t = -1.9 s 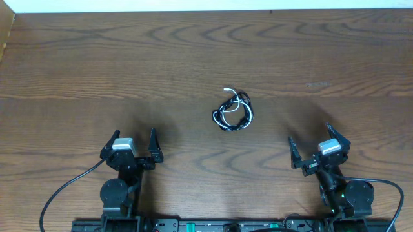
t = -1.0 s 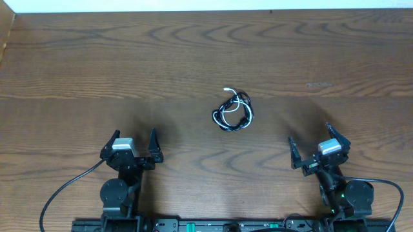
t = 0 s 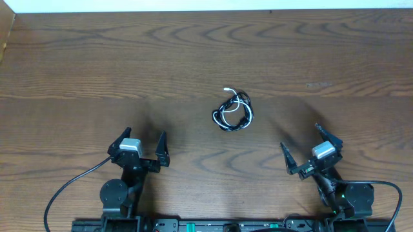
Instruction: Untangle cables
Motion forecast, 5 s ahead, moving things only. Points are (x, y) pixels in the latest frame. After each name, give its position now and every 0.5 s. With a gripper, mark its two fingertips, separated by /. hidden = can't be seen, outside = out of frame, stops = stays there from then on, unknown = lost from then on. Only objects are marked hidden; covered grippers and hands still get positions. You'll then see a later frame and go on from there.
black cable: (234, 112) (234, 112) (234, 112) (234, 112) (234, 112) (234, 112) (234, 112) (235, 112) (237, 112) (243, 108) (249, 104)
white cable: (233, 110) (233, 110) (233, 110) (233, 110) (233, 110) (233, 110) (233, 110) (233, 110) (236, 111) (242, 108) (248, 105)
robot's left gripper: (129, 130)/(160, 129) (139, 132)/(169, 133) (144, 118)/(175, 122) (155, 101)/(187, 107) (188, 82)/(217, 90) (202, 87)/(221, 93) (210, 101)/(223, 106) (218, 106)/(229, 110) (223, 107)/(229, 109) (224, 108)/(225, 108) (241, 91)/(242, 92)
robot's right gripper: (281, 143)/(313, 126) (278, 146)/(309, 127) (283, 135)/(315, 114) (273, 110)/(299, 94) (268, 109)/(287, 96) (272, 107)/(292, 98) (273, 108)/(292, 99) (273, 108)/(293, 99) (272, 109)/(293, 99) (279, 104)/(299, 101) (278, 83)/(288, 85)

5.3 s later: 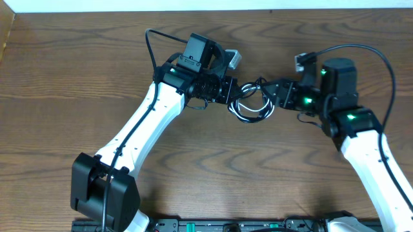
black cable: (252, 101) (251, 103) (250, 105) (248, 104) (245, 102) (243, 101) (228, 99) (215, 98) (212, 99) (208, 101) (205, 102)
white cable: (251, 103) (251, 105) (250, 106) (247, 105) (244, 103) (240, 101) (229, 101) (218, 100) (215, 100) (211, 101) (208, 102)
robot's left gripper: (240, 93)/(241, 93) (239, 93)/(240, 93) (239, 94)/(240, 94) (236, 92)/(237, 92) (236, 90)/(237, 90) (238, 87)/(239, 86) (225, 85)/(225, 84) (207, 88)/(207, 86) stops
robot's right gripper: (261, 86)/(270, 88) (247, 93)/(247, 94) (282, 111)/(282, 111) (292, 106)/(292, 106) (262, 93)/(262, 93) (248, 92)/(257, 96) (248, 88)/(268, 94) (230, 95)/(242, 102) (222, 95)/(228, 99) (225, 104)/(227, 105) (213, 103)/(221, 105)

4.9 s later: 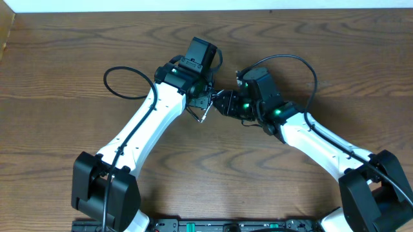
black cable: (205, 102) (204, 103) (214, 103) (239, 102) (259, 110) (266, 120) (264, 117) (264, 117) (265, 117) (287, 129) (315, 143)
white cable: (208, 102) (208, 102) (217, 102) (240, 102) (260, 109) (267, 118) (267, 114) (267, 114) (267, 113) (287, 126) (313, 141)
robot's left gripper: (206, 88)/(206, 87) (206, 88)/(206, 87) (209, 90)/(209, 88) (209, 98)/(209, 97) (201, 100)/(201, 99) (223, 93)/(228, 91) (250, 108)/(255, 110) (251, 108)/(262, 115) (253, 108)/(262, 114) (258, 107)/(259, 107) (244, 97)/(245, 97)
robot's right gripper: (214, 102)/(221, 105) (210, 97)/(222, 98) (209, 98)/(218, 100) (232, 99)/(232, 99) (289, 111)/(289, 111) (270, 116)/(270, 116) (272, 112)/(272, 112) (271, 112)/(271, 112) (269, 110)/(269, 110) (276, 111)/(276, 111) (308, 133)/(309, 133)

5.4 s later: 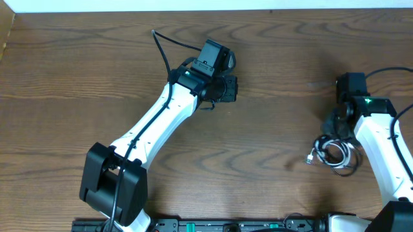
black cable: (337, 155) (336, 157) (336, 155) (335, 151) (298, 129) (273, 112) stops
white cable: (333, 153) (333, 153) (332, 151) (330, 149) (298, 131) (266, 108) (265, 111) stops
robot's left gripper: (231, 90)/(232, 90) (230, 96)/(231, 96) (230, 97)/(231, 97) (230, 97)/(231, 97) (235, 96)/(242, 95) (249, 96)/(261, 95) (250, 101)/(263, 101) (243, 108)/(252, 109) (262, 120)/(269, 128) (261, 118)/(268, 129) (264, 116)/(270, 128)
robot's right gripper: (338, 132)/(339, 133) (313, 133)/(329, 140) (328, 140)/(342, 148) (313, 137)/(318, 140) (281, 115)/(282, 115) (269, 95)/(269, 95) (281, 100)/(281, 100) (312, 106)/(327, 118) (316, 111)/(332, 123) stops

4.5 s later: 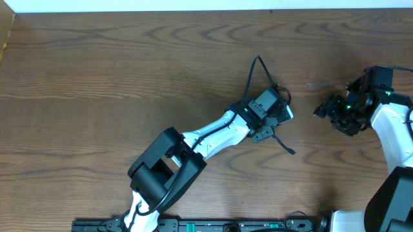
black cable: (272, 114) (271, 114) (265, 105) (273, 101) (269, 108) (264, 102) (258, 97) (256, 100) (251, 98) (250, 95) (253, 94)
white cable: (265, 112) (265, 112) (262, 107) (270, 104) (266, 111) (261, 104) (256, 97) (254, 105) (248, 107) (247, 107) (251, 103)
robot's left gripper: (261, 118)/(268, 129) (264, 116)/(270, 128) (260, 117)/(261, 118) (265, 102)/(266, 102) (273, 101)/(273, 101) (256, 75)/(257, 75) (252, 80)/(253, 80) (252, 87)/(253, 87) (253, 85)/(254, 85) (254, 82)/(254, 82) (254, 93)/(254, 92)
robot's right gripper: (316, 112)/(332, 123) (316, 112)/(332, 124) (309, 109)/(322, 117) (291, 95)/(300, 100) (278, 102)/(291, 108) (308, 120)/(317, 126) (297, 107)/(308, 112) (274, 89)/(285, 87) (248, 88)/(259, 88) (243, 90)/(253, 91) (264, 82)/(268, 83)

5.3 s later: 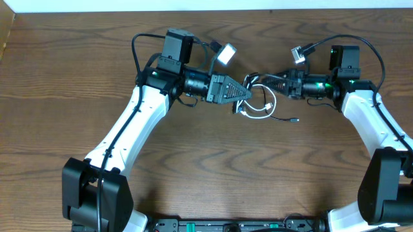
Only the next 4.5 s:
black cable: (255, 95) (250, 108) (253, 110) (265, 119) (263, 109) (261, 110) (263, 118) (263, 119) (256, 115) (257, 111)
white cable: (254, 100) (244, 110) (244, 112) (254, 117) (245, 115) (245, 119) (253, 125) (255, 125) (243, 118) (242, 111)
robot's left gripper: (253, 96)/(253, 96) (243, 116)/(243, 117) (244, 119)/(245, 120) (241, 114)/(242, 115) (240, 113)/(240, 114) (241, 112)/(242, 112) (248, 115)/(248, 115) (248, 114)/(249, 114) (240, 101)/(241, 101) (241, 91)/(242, 91)
robot's right gripper: (263, 80)/(268, 85) (254, 79)/(261, 91) (243, 92)/(243, 92) (280, 120)/(280, 120) (308, 107)/(326, 115) (270, 89)/(284, 87) (261, 98)/(268, 89) (258, 98)/(264, 93) (258, 103)/(264, 103) (240, 99)/(240, 99)

